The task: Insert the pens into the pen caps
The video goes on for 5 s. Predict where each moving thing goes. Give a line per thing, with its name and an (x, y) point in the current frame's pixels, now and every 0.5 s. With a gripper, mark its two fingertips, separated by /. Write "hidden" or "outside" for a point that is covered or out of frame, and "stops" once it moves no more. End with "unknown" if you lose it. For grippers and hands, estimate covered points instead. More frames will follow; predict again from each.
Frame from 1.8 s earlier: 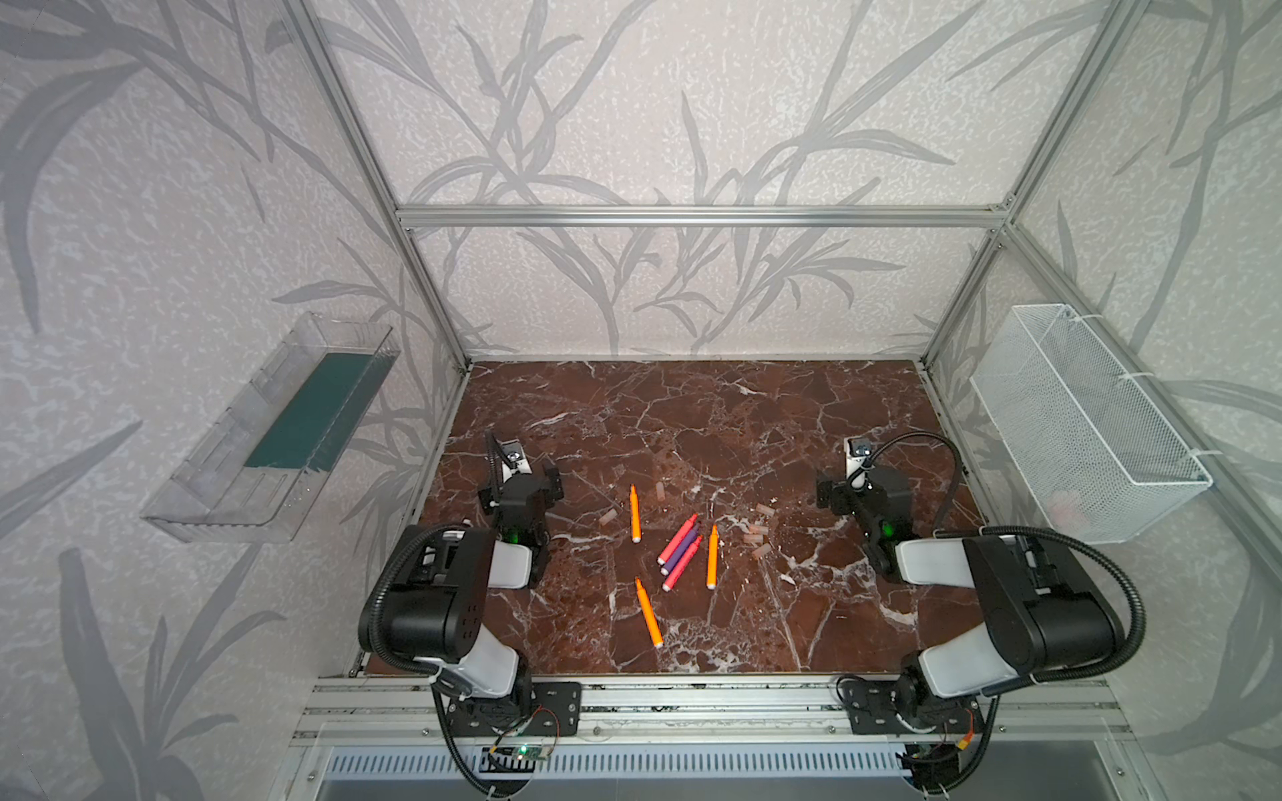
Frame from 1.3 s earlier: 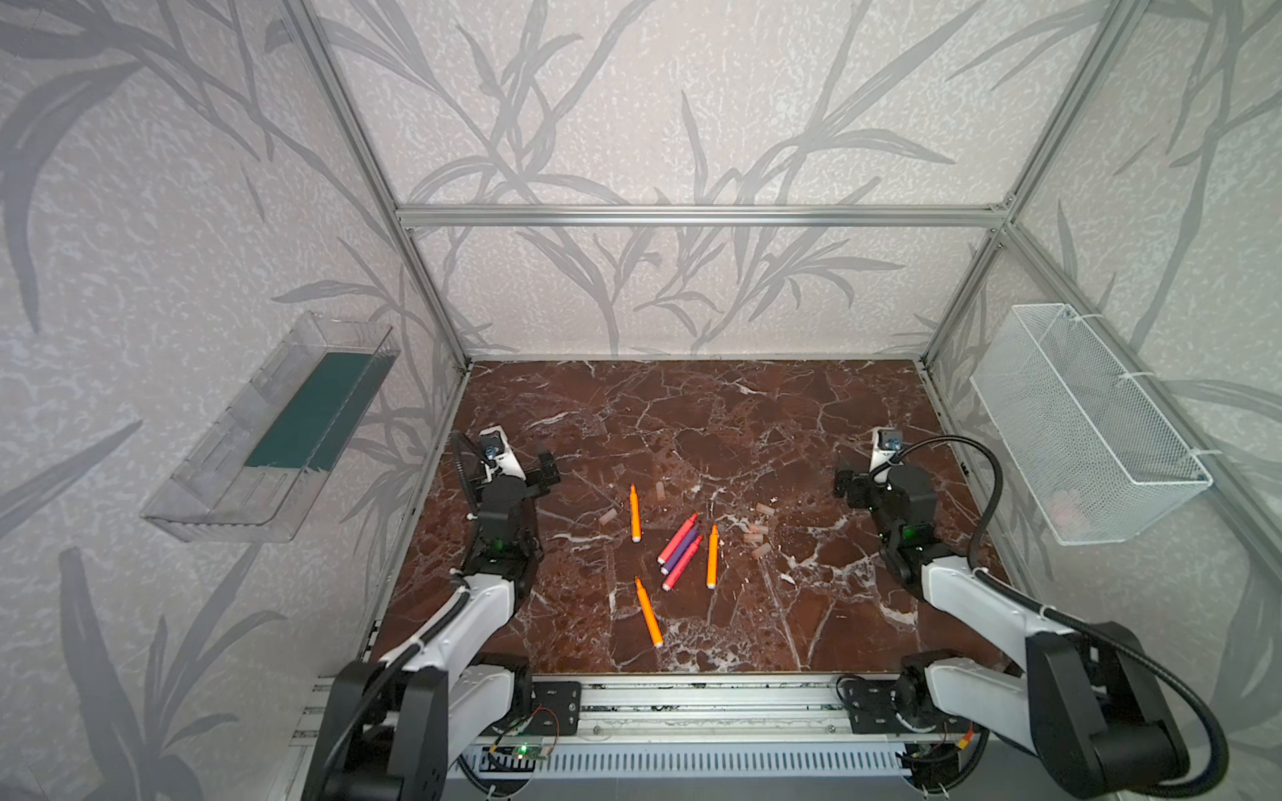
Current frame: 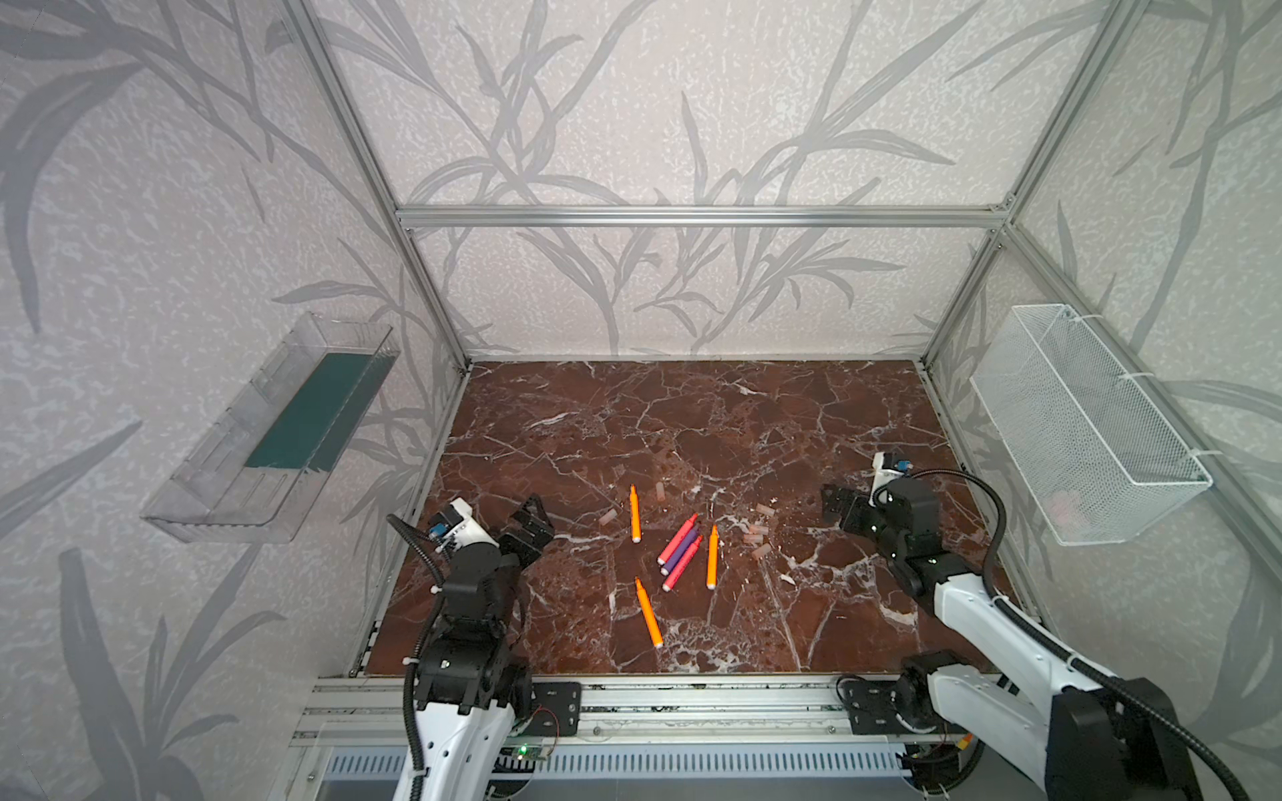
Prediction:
orange pen: (713, 557) (713, 557) (713, 557) (713, 557) hidden hidden hidden hidden (715, 509) (742, 514) (748, 519)
left gripper: (511, 515)/(537, 499) (574, 533)/(598, 528) (654, 551)/(679, 561) (697, 557)/(726, 564) (711, 559)/(743, 567) (712, 563)/(731, 567) (727, 543)/(743, 549) (730, 526)/(746, 533) (701, 523)/(715, 527) (727, 527)/(739, 534) (733, 530)/(745, 538)
right gripper: (825, 487)/(873, 485) (821, 486)/(867, 483) (817, 484)/(861, 481) (817, 483)/(861, 481) (817, 483)/(861, 481) (817, 483)/(861, 481) (804, 490)/(846, 488) (785, 503)/(824, 500) (756, 526)/(787, 520) (744, 517)/(763, 507) (747, 515)/(764, 506)

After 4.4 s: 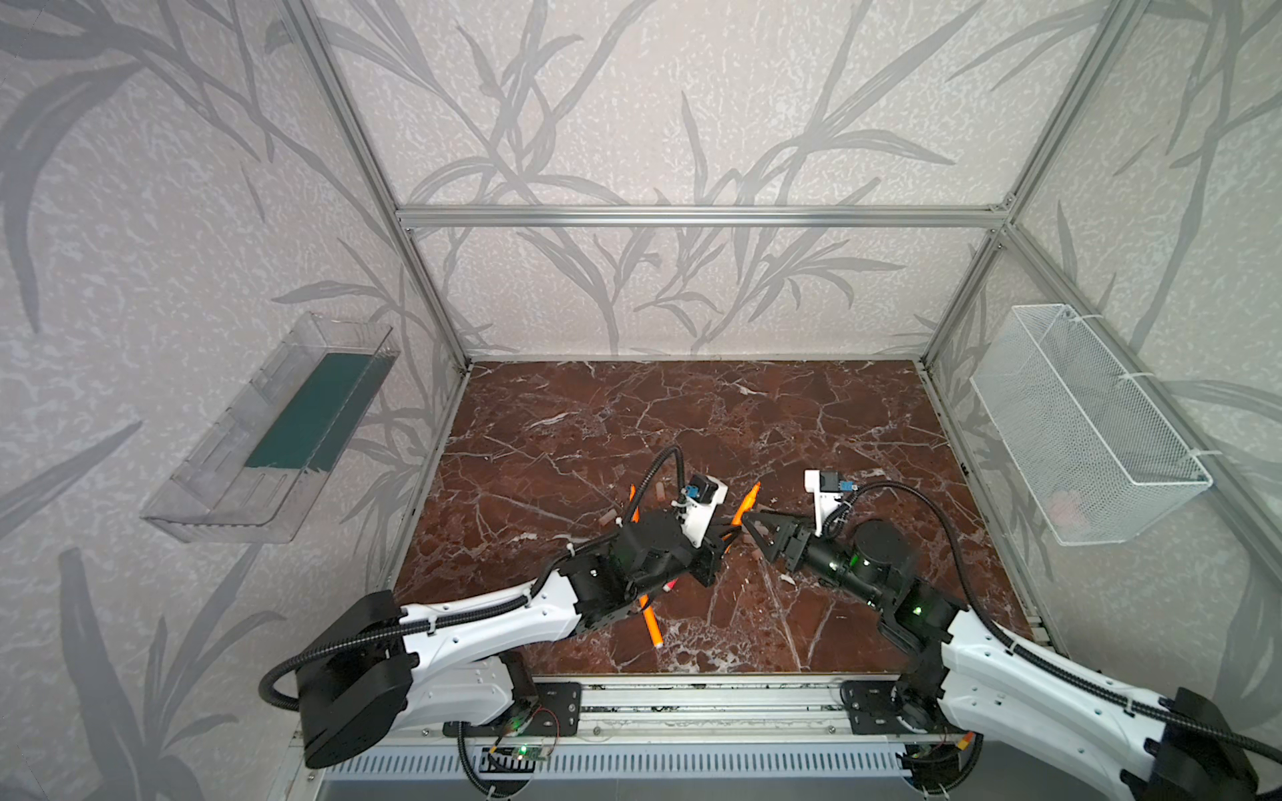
orange pen: (739, 513) (748, 518) (747, 522) (724, 518) (672, 499) (634, 493) (613, 503) (612, 507) (601, 507) stops
left gripper: (725, 527)/(737, 533) (732, 529)/(744, 537) (734, 531)/(747, 539) (716, 526)/(729, 532) (666, 511)/(681, 513) (628, 507)/(644, 506) (607, 515)/(623, 513) (606, 519)/(622, 517) (595, 520)/(611, 517) stops
right gripper: (743, 519)/(763, 509) (747, 514)/(764, 505) (746, 519)/(763, 509) (741, 522)/(760, 514) (745, 520)/(770, 513) (736, 517)/(763, 511) (712, 512)/(735, 508) (687, 503)/(707, 497) (662, 483)/(680, 476) (633, 470)/(653, 465) (631, 472)/(646, 466)

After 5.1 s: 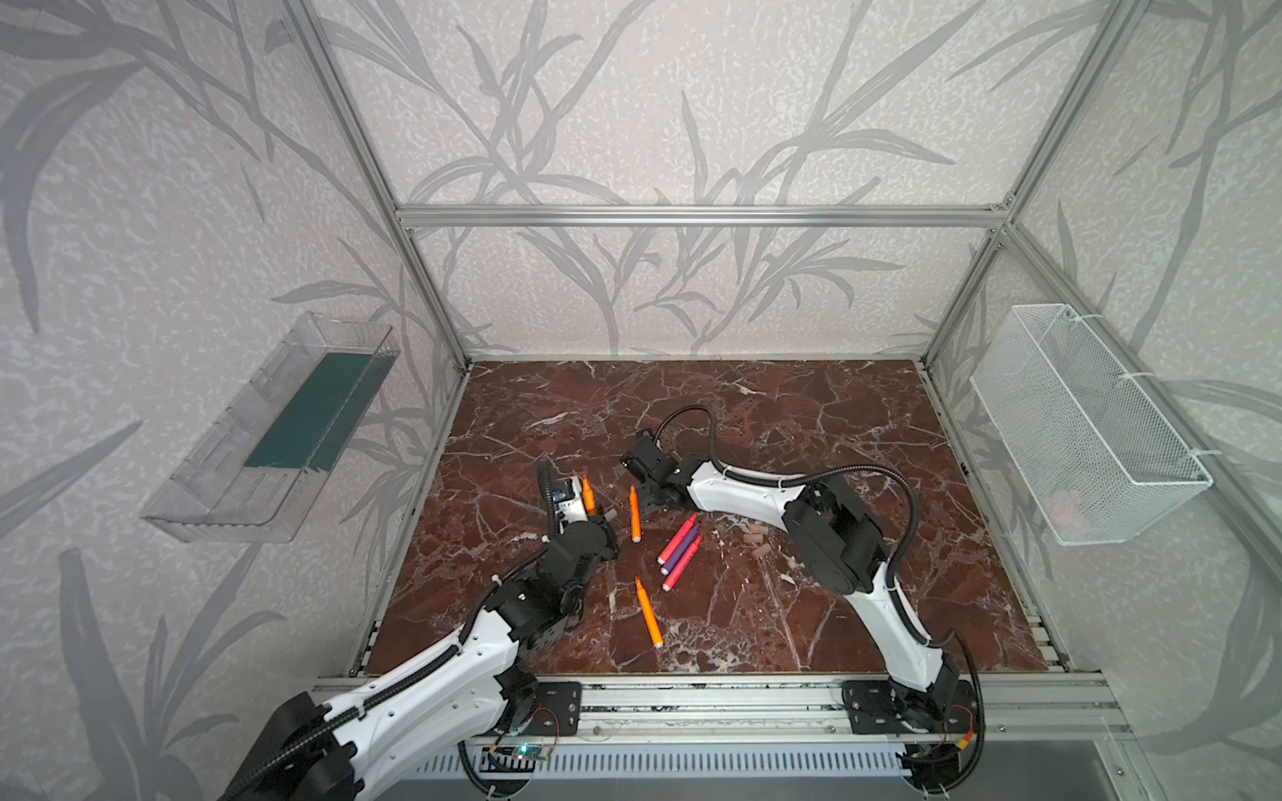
orange pen: (591, 507) (597, 510) (629, 517) (678, 531) (706, 530) (709, 527) (710, 527) (710, 527) (712, 527) stops
translucent pen cap: hidden hidden hidden hidden (748, 489) (730, 492) (724, 491) (721, 487) (719, 487) (722, 497) (724, 506)
left gripper: (585, 521)/(601, 517) (591, 522)/(607, 518) (622, 529)/(636, 529) (669, 541)/(684, 544) (698, 536)/(715, 540) (701, 533)/(718, 537) (702, 533)/(720, 537) (702, 533)/(720, 537) (703, 533)/(722, 537) stops
right gripper: (631, 473)/(645, 467) (639, 473)/(651, 467) (679, 477)/(689, 471) (745, 484)/(754, 480) (746, 491)/(754, 485) (728, 494)/(736, 488) (722, 492)/(730, 486) (719, 488)/(727, 482) (718, 487)/(726, 481) (720, 497)/(728, 491) (722, 505)/(730, 499)

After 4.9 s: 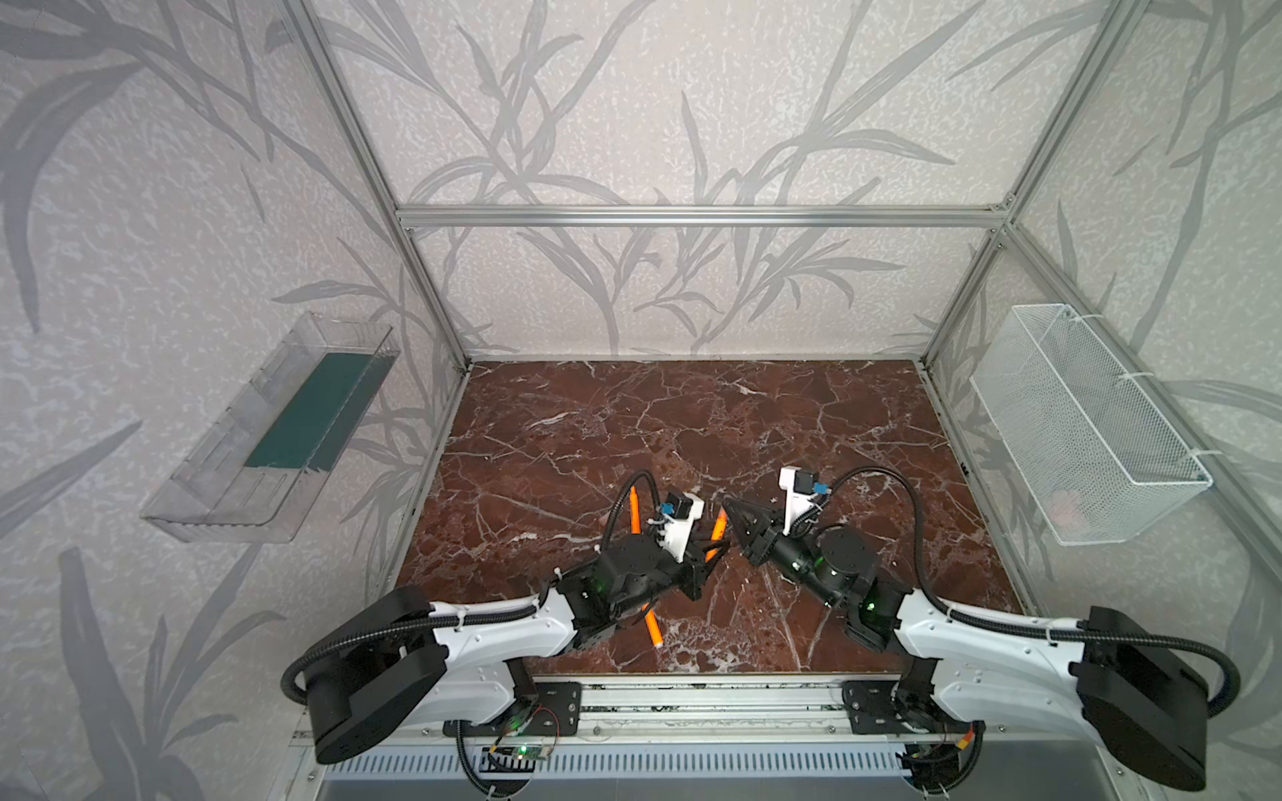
orange pen: (715, 535) (719, 539) (705, 517) (707, 519) (710, 524) (712, 525) (716, 533) (720, 545) (716, 547) (704, 542) (657, 473)
translucent pen cap: (723, 505) (727, 511) (711, 489) (713, 493) (716, 498) (718, 499) (722, 505) (728, 516) (729, 519) (717, 516) (659, 447)
left gripper: (707, 541)/(725, 543) (711, 545)/(731, 547) (697, 527)/(713, 529) (699, 529)/(717, 531) (702, 532)/(722, 534) (703, 533)/(723, 535) (707, 535)/(726, 537) (713, 539)/(731, 542) (713, 539)/(728, 547) (700, 537)/(714, 544) (651, 483)/(669, 484)
right gripper: (721, 505)/(729, 499) (725, 509)/(733, 503) (709, 527)/(729, 517) (725, 517)/(749, 507) (712, 492)/(736, 483) (709, 486)/(731, 479) (712, 494)/(729, 489) (718, 503)/(732, 499) (721, 505)/(733, 499) (713, 508)/(728, 502) (695, 547)/(724, 541)

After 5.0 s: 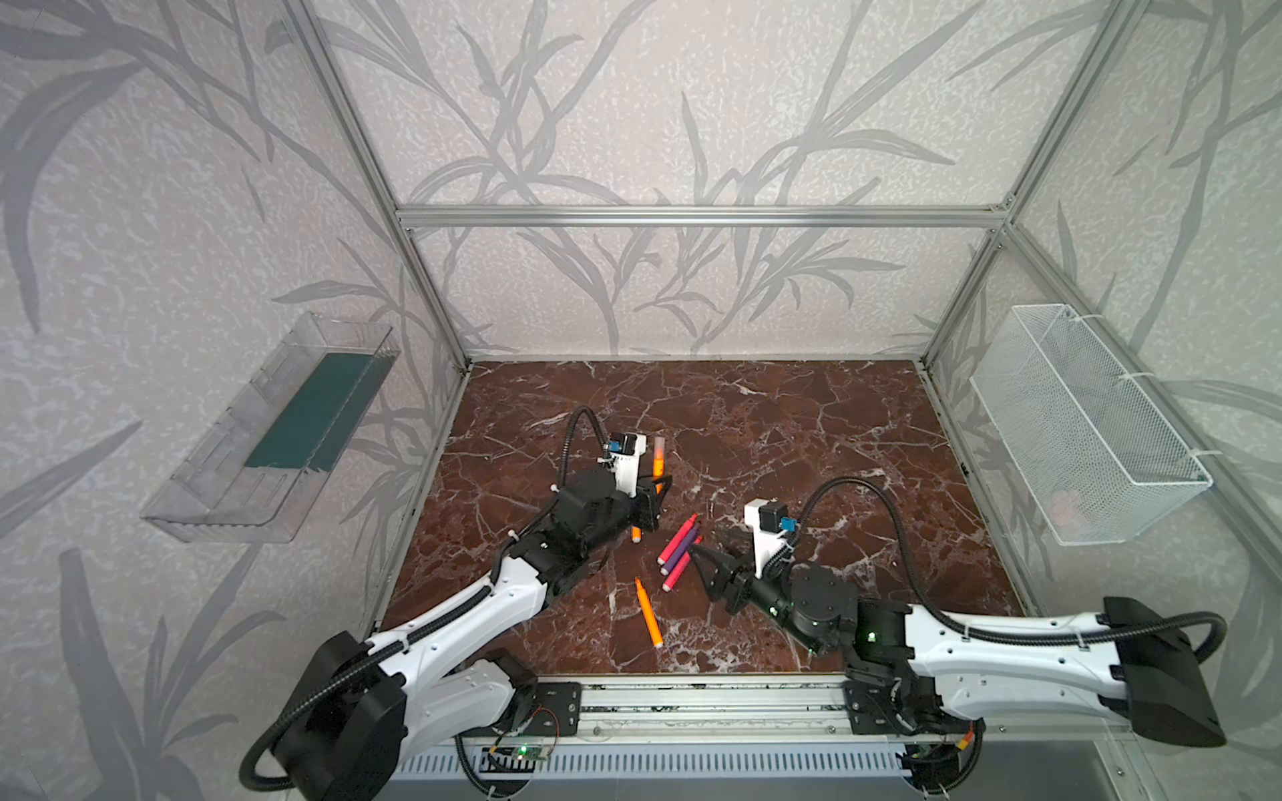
orange pen: (657, 473) hidden hidden hidden hidden (675, 507) stops
orange pen: (635, 513) hidden hidden hidden hidden hidden hidden hidden hidden hidden (661, 499)
translucent pen cap: (659, 447) hidden hidden hidden hidden hidden (681, 485) stops
left gripper: (651, 483)/(669, 483) (651, 495)/(667, 497) (659, 501)/(674, 504) (670, 504)/(684, 508) (664, 498)/(687, 504) (651, 497)/(681, 504) (627, 510)/(657, 516) (627, 516)/(653, 522) (631, 517)/(646, 521) (638, 492)/(653, 496) (649, 506)/(665, 507)
right gripper: (689, 551)/(717, 545) (784, 491)/(822, 491) (817, 478)/(857, 478) (827, 482)/(869, 480) (827, 481)/(869, 481) (827, 481)/(869, 481) (827, 481)/(869, 481) (827, 481)/(869, 481) (827, 481)/(869, 481) (819, 477)/(861, 477) (736, 517)/(773, 504)

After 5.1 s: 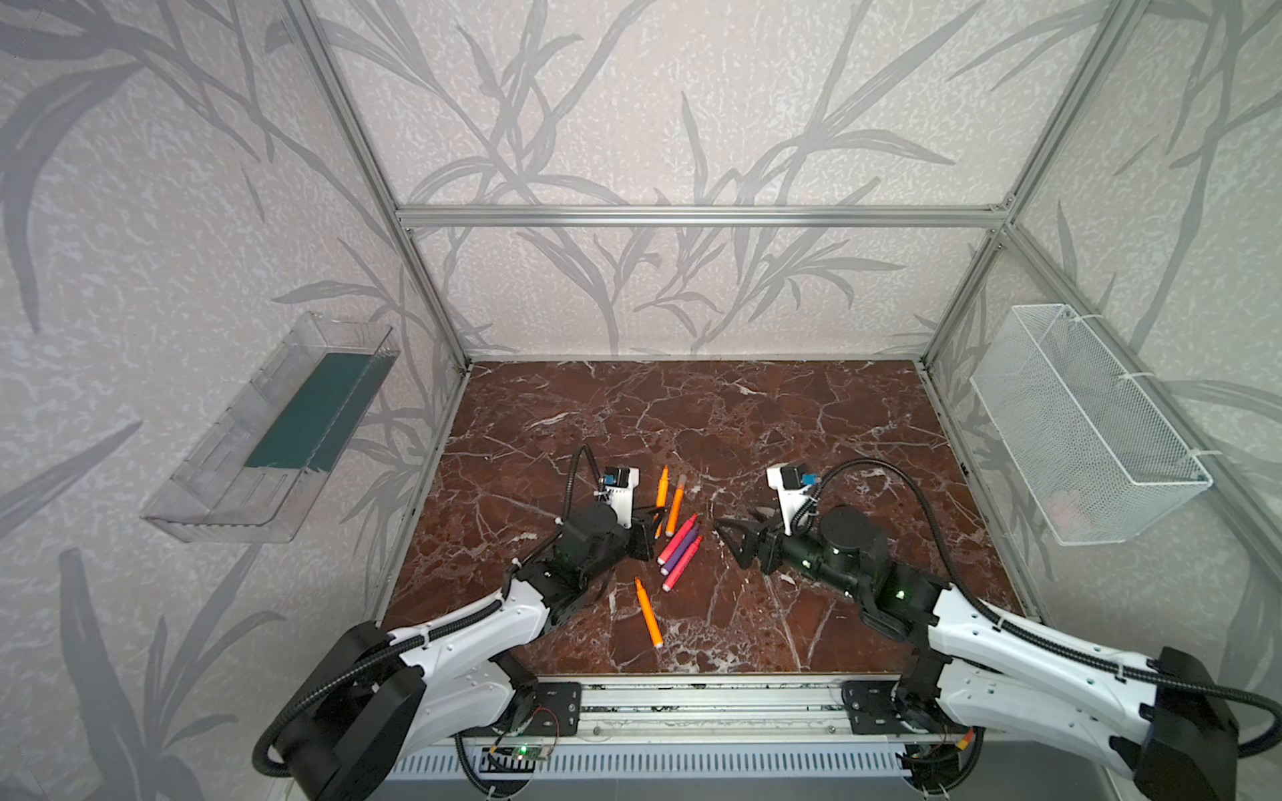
orange pen: (661, 499) (689, 499) (709, 513) (708, 514) (706, 516) (706, 518) (708, 520) (704, 523) stops
left gripper: (651, 511)/(667, 511) (679, 511)/(693, 514) (697, 521)/(711, 527) (697, 521)/(711, 527) (697, 522)/(711, 527) (698, 524)/(712, 528) (701, 526)/(715, 532) (697, 529)/(711, 535) stops
right gripper: (715, 527)/(751, 511) (691, 527)/(723, 514) (695, 507)/(725, 503) (694, 503)/(721, 499) (693, 499)/(717, 495) (694, 498)/(715, 494) (696, 500)/(715, 496) (694, 505)/(711, 501) (687, 515)/(703, 509) stops

